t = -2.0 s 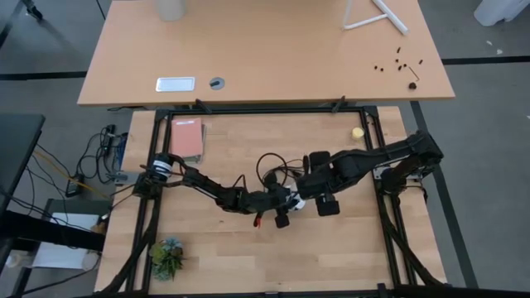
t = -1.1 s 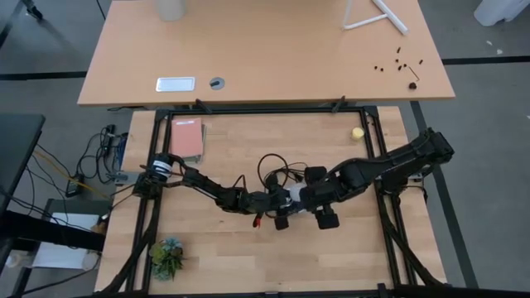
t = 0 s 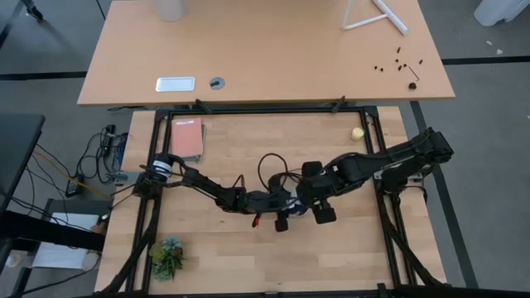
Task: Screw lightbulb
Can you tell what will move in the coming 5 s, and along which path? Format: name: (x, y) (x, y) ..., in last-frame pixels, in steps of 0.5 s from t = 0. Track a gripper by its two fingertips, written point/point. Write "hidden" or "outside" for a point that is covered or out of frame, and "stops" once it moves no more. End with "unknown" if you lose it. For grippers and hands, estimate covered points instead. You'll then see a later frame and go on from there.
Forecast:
robot's right gripper: (309, 208)/(304, 190) (314, 223)/(309, 206) (309, 205)/(305, 188) (313, 222)/(307, 205) (305, 209)/(301, 192) (310, 223)/(305, 206) (303, 209)/(300, 193) (311, 220)/(307, 204) (310, 207)/(306, 190) (312, 212)/(306, 191) (314, 211)/(309, 190)

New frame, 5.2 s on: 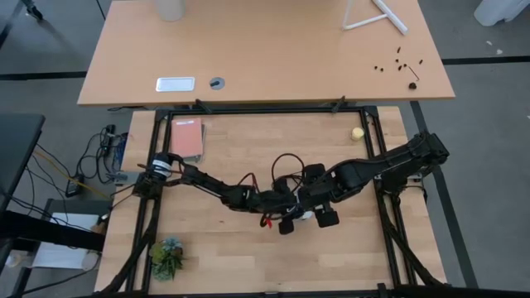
silver lamp base with socket: (301, 207) (302, 202) (302, 199) (302, 199) (302, 198) (302, 197) hidden (301, 195) stops
robot's left gripper: (303, 200)/(305, 210) (305, 194)/(306, 204) (305, 192)/(307, 202) (306, 191)/(308, 201) (306, 188)/(309, 198) (303, 182)/(308, 191) (301, 177)/(306, 186) (301, 180)/(306, 189) (302, 186)/(306, 196) stops
robot's right gripper: (313, 211)/(308, 190) (305, 206)/(300, 185) (303, 201)/(298, 181) (304, 201)/(299, 181) (304, 200)/(300, 185) (301, 193)/(301, 177) (293, 188)/(298, 172) (308, 194)/(308, 175) (313, 199)/(313, 180) (307, 202)/(305, 184) (315, 208)/(312, 191)

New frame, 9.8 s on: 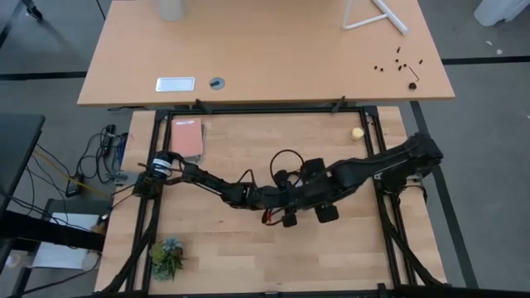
robot's right gripper: (315, 203)/(309, 182) (305, 203)/(299, 182) (303, 203)/(298, 183) (302, 203)/(297, 183) (304, 203)/(295, 184) (305, 207)/(295, 186) (304, 205)/(295, 186) (301, 201)/(295, 186) (296, 191)/(298, 175) (297, 197)/(293, 178) (300, 197)/(296, 175)

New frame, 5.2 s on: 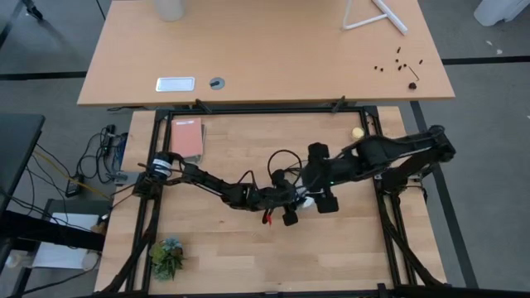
white lightbulb: (302, 187) (303, 189) (302, 188) (297, 184) (286, 175) (276, 169) (274, 167) (276, 169) (278, 171) (279, 173) (281, 175)
silver lamp base with socket: (302, 196) (301, 198) (300, 196) (294, 190) (283, 183) (282, 178) (286, 178) (290, 183) (291, 186) stops
robot's left gripper: (303, 188)/(307, 198) (303, 190)/(307, 200) (304, 191)/(307, 201) (294, 184)/(298, 194) (285, 176)/(290, 185) (282, 169)/(286, 179) (287, 171)/(289, 180) (289, 174)/(291, 184) (294, 180)/(295, 190) stops
robot's right gripper: (305, 195)/(302, 172) (320, 194)/(318, 173) (309, 204)/(305, 184) (312, 202)/(309, 182) (314, 203)/(311, 184) (315, 205)/(312, 186) (305, 211)/(302, 192) (304, 197)/(304, 182) (295, 178)/(297, 164) (295, 174)/(298, 159) (296, 164)/(301, 150)

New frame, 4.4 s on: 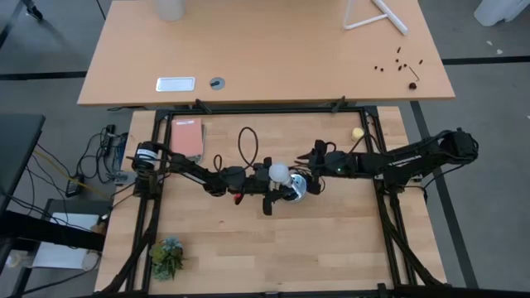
white lightbulb: (279, 173) (280, 175) (282, 176) (284, 175) (288, 175) (288, 178) (288, 179) (289, 177) (291, 178) (296, 180) (296, 178)
robot's right gripper: (295, 173)/(297, 158) (296, 168)/(299, 154) (297, 159)/(302, 145) (302, 161)/(306, 148) (302, 171)/(305, 157) (310, 187)/(309, 174) (309, 174)/(310, 162) (307, 180)/(309, 166) (310, 190)/(310, 173) stops

